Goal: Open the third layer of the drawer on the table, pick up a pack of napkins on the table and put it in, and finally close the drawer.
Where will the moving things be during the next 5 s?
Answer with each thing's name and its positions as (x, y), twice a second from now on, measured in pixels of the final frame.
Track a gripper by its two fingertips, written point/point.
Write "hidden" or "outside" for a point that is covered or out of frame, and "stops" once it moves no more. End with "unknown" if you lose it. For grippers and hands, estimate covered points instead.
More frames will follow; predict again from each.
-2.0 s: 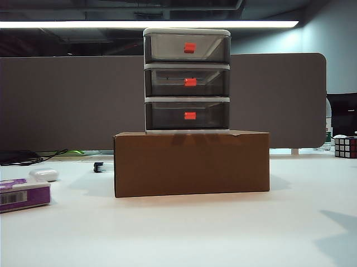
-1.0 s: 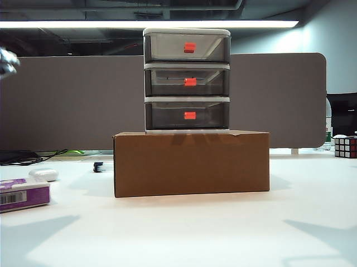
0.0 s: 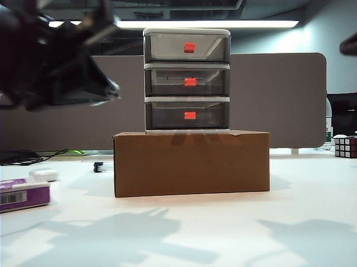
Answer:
robot's left gripper: (108, 92)/(114, 89) (157, 110)/(166, 107) (198, 117)/(209, 114) (196, 121)/(208, 119) (180, 125)/(197, 124) (183, 122)/(200, 121) (180, 118)/(197, 117) (182, 118)/(198, 116) (184, 117)/(201, 115) (178, 117)/(194, 115) (181, 116)/(189, 115)
robot's right gripper: (346, 46)/(346, 46) (300, 75)/(300, 75) (265, 68)/(265, 68) (255, 61)/(255, 61) (252, 72)/(252, 72) stops

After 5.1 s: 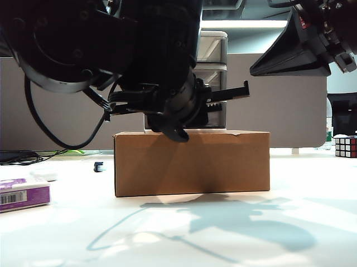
robot's left gripper: (183, 116)/(186, 116) (183, 117)/(186, 117) (190, 120)/(193, 120) (208, 125)/(212, 125) (204, 129)/(208, 129) (189, 113)/(201, 112) (183, 114)/(197, 113) (189, 100)/(203, 98) (184, 107)/(203, 104) (188, 110)/(205, 108) (178, 112)/(196, 110)
robot's right gripper: (252, 72)/(252, 72) (238, 71)/(238, 71) (214, 72)/(214, 72) (212, 67)/(212, 67) (212, 65)/(212, 65) (212, 66)/(212, 66) (212, 66)/(212, 66) (212, 67)/(212, 67) (212, 68)/(212, 68) (215, 68)/(215, 68) (218, 69)/(218, 69)

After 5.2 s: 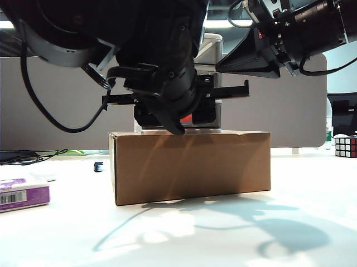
third translucent drawer with red handle: (179, 115) (175, 114) (176, 114) (178, 114) (180, 115) (182, 115) hidden (187, 115) (187, 115) (187, 115) (192, 115)
robot's left gripper: (173, 115)/(191, 114) (168, 121)/(185, 119) (171, 123)/(186, 120) (180, 120)/(187, 119) (182, 120)/(185, 120) (197, 123)/(201, 123) (201, 131)/(204, 130) (194, 120)/(216, 115) (191, 118)/(207, 115) (194, 117)/(196, 116) (205, 116)/(208, 116)

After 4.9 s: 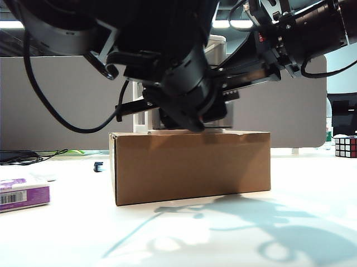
third translucent drawer with red handle: (189, 115) (206, 115) (213, 114) stops
purple and white napkin pack: (21, 195) (21, 195) (21, 195) (21, 195) (21, 195) (21, 195) (21, 195) (24, 196) (27, 196) (30, 180) (57, 128)
robot's left gripper: (200, 117)/(203, 116) (227, 123)/(231, 122) (259, 130)/(263, 129) (259, 49)/(272, 45) (45, 4)/(52, 3) (12, 90)/(17, 90) (8, 144)/(31, 156) (10, 172)/(29, 183) (19, 198)/(36, 210) (24, 200)/(35, 207) (58, 128)/(69, 131)
robot's right gripper: (217, 72)/(217, 72) (217, 72)/(217, 72) (217, 72)/(217, 72) (217, 72)/(217, 72) (215, 72)/(215, 72) (214, 71)/(214, 71) (214, 71)/(214, 71) (215, 81)/(215, 81) (216, 81)/(216, 81) (216, 81)/(216, 81) (218, 68)/(218, 68)

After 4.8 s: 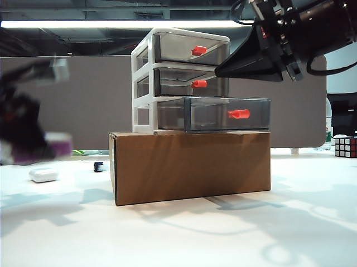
third translucent drawer with red handle: (213, 114) (213, 114) (213, 114) (215, 114) (216, 114) (217, 114) (217, 114) (217, 114) (217, 114) (213, 114) (198, 115)
purple and white napkin pack: (36, 149) (98, 87) (167, 48) (194, 60) (210, 75) (221, 87) (228, 110) (228, 110) (228, 110) (223, 110) (205, 111)
robot's left gripper: (37, 160)/(49, 164) (97, 76)/(105, 77) (171, 60)/(187, 57) (204, 66)/(222, 63) (215, 86)/(233, 85) (212, 89)/(236, 89) (212, 89)/(238, 88) (216, 52)/(246, 52) (255, 71)/(258, 70) (234, 113)/(236, 113) (207, 117)/(209, 117)
robot's right gripper: (216, 74)/(216, 74) (222, 48)/(222, 48) (237, 15)/(237, 15) (242, 13)/(242, 13) (242, 13)/(242, 13) (242, 13)/(242, 13) (242, 13)/(242, 13) (242, 13)/(242, 13) (246, 11)/(246, 11) outside outside

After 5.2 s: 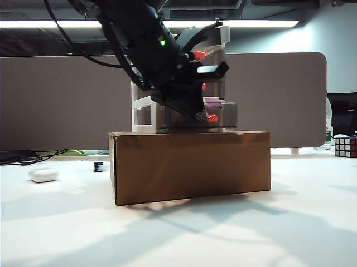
white three-drawer cabinet: (178, 85) (176, 85) (162, 100) (146, 130) stops
third translucent drawer with red handle: (194, 115) (191, 115) (174, 107) (157, 119) stops
purple and white napkin pack: (200, 112) (196, 112) hidden hidden (158, 106) stops
robot's left gripper: (202, 119)/(204, 120) (208, 120)/(210, 120) (197, 127)/(199, 127) (195, 133)/(197, 134) (118, 34)/(120, 34) (14, 20)/(16, 19) (4, 58)/(6, 57) (12, 83)/(14, 83) outside outside outside
robot's right gripper: (252, 0)/(252, 0) (256, 5)/(256, 5) (258, 6)/(258, 6) outside outside outside outside outside outside outside outside

